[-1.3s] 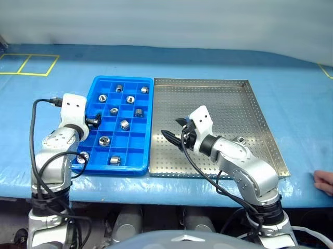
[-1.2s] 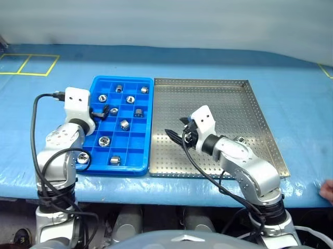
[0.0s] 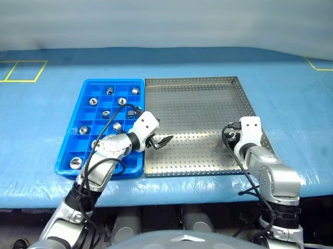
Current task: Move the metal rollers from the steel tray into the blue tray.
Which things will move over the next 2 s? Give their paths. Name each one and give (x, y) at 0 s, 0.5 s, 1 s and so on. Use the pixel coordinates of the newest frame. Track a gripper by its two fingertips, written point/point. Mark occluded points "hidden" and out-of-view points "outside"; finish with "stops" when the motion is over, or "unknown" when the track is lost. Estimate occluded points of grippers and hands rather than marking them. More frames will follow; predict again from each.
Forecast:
metal roller: (232, 136) (152, 121) (124, 143) (130, 140) (135, 142)
left gripper: (173, 136)/(159, 120) (118, 112)/(99, 103) (116, 131)/(97, 120) (132, 127)/(114, 116) (148, 121)/(132, 109)
right gripper: (225, 135)/(241, 133) (143, 123)/(153, 116) (117, 148)/(126, 139) (138, 133)/(149, 122) (161, 118)/(175, 106)

